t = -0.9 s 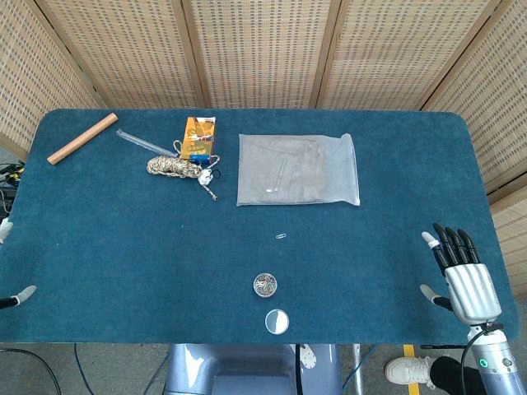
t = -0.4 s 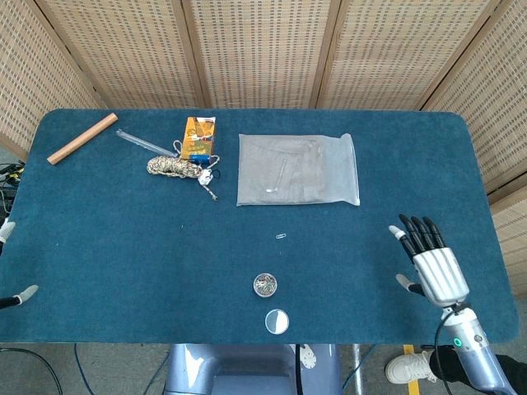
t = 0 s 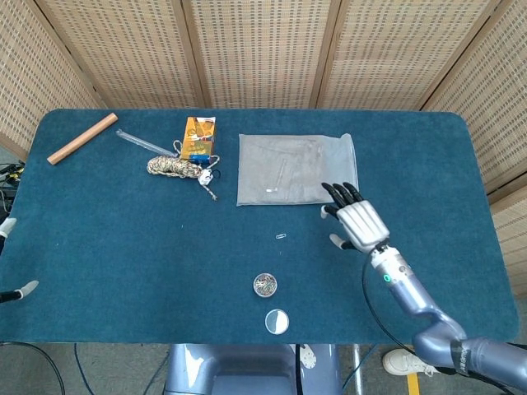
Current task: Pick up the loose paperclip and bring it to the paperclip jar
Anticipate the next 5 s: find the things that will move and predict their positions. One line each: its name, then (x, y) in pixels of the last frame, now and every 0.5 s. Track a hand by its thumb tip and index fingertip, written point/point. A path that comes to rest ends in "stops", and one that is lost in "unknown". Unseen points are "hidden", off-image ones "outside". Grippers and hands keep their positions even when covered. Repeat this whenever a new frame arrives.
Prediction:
left robot hand: (37, 282)/(15, 219) (40, 279)/(19, 217) (41, 278)/(20, 216) (41, 278)/(20, 216) (41, 278)/(21, 216) (42, 278)/(23, 216) (42, 279)/(23, 216) (44, 280)/(26, 218) stops
right robot hand: (332, 236)/(323, 216) (299, 236)/(294, 223) (285, 240)/(281, 232) (280, 239)/(277, 232) (278, 238)/(276, 233) (278, 239)/(276, 235) (278, 238)/(276, 235) (270, 251)/(268, 248) (256, 281)/(254, 278) (255, 289)/(253, 286) (259, 284)/(251, 277)

